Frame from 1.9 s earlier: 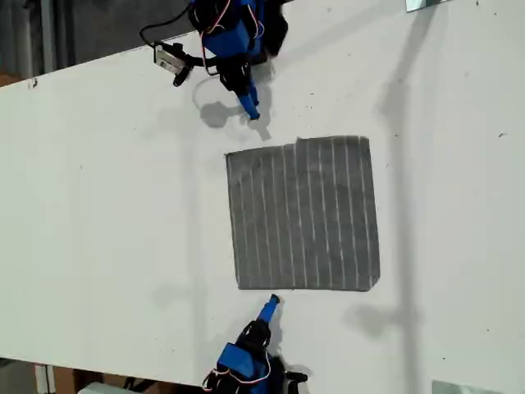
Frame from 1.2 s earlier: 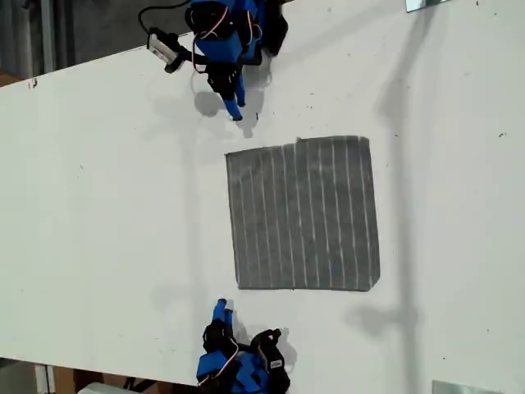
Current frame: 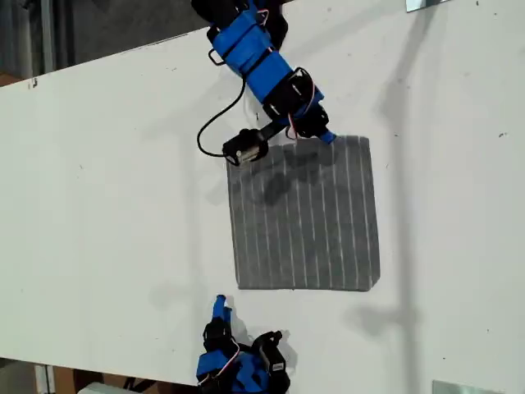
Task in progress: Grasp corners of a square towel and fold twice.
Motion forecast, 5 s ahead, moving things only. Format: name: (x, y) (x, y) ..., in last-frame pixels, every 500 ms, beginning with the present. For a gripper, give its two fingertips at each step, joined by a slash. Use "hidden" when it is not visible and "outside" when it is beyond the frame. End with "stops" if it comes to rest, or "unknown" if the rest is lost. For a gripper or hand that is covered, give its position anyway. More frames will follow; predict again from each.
left gripper (upper arm): (333, 140)/(318, 126) (375, 150)/(357, 136) (375, 157)/(355, 141) (355, 155)/(351, 150) (354, 155)/(351, 151) stops
right gripper (lower arm): (221, 296)/(228, 309) (221, 296)/(228, 308) (222, 295)/(230, 308) (225, 295)/(232, 307) (259, 291)/(266, 300) (298, 285)/(297, 292) (334, 277)/(329, 283) (367, 264)/(362, 276) (372, 262)/(368, 274) (374, 263)/(372, 271) (373, 264)/(373, 270)

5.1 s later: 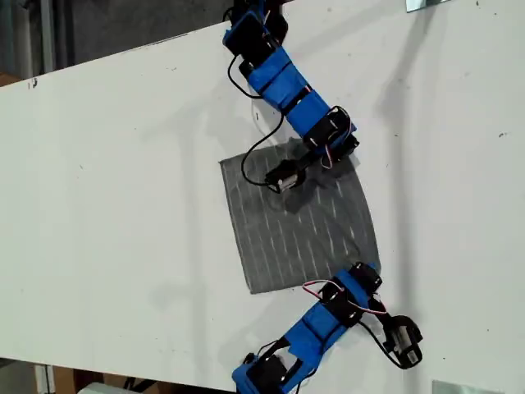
gray striped towel: (302, 213) (308, 214) (300, 214) (291, 214) (283, 215) (276, 217) (272, 222) stops
left gripper (upper arm): (349, 155)/(347, 152) (351, 144)/(348, 142) (320, 152)/(316, 149) (286, 161)/(282, 157) (263, 165)/(260, 161) (249, 168)/(247, 163) (248, 173)/(247, 168) (259, 168)/(257, 163) (270, 162)/(268, 157) (274, 159)/(271, 154) (284, 164)/(274, 150)
right gripper (lower arm): (373, 264)/(372, 270) (376, 264)/(378, 269) (342, 266)/(343, 271) (304, 269)/(306, 273) (286, 274)/(287, 278) (271, 278)/(273, 282) (263, 286)/(266, 290) (272, 285)/(274, 290) (283, 283)/(285, 288) (292, 280)/(293, 285) (298, 280)/(300, 292)

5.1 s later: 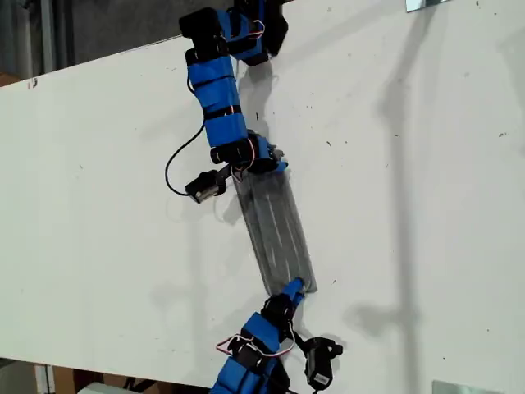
gray striped towel: (273, 222) (273, 223) (273, 223) (271, 215) (267, 200) (265, 172) (263, 138) (262, 137) (258, 165) (257, 166) (256, 169)
left gripper (upper arm): (286, 166)/(275, 149) (282, 161)/(266, 140) (276, 168)/(257, 138) (266, 167)/(253, 142) (255, 156)/(250, 147) (256, 127)/(255, 122) (262, 92)/(262, 85) (251, 104)/(249, 97) (237, 155)/(235, 151) (252, 180)/(247, 172) (256, 192)/(244, 170)
right gripper (lower arm): (299, 280)/(302, 295) (288, 288)/(290, 308) (285, 295)/(286, 316) (286, 298)/(287, 318) (287, 299)/(289, 318) (281, 298)/(284, 316) (272, 297)/(277, 313) (264, 293)/(270, 307) stops

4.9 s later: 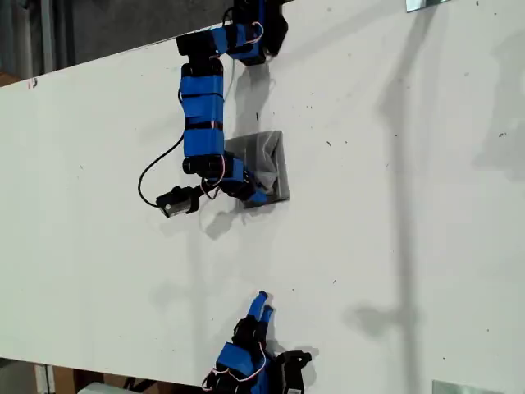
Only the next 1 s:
left gripper (upper arm): (266, 199)/(253, 177) (229, 173)/(220, 150) (267, 142)/(260, 120)

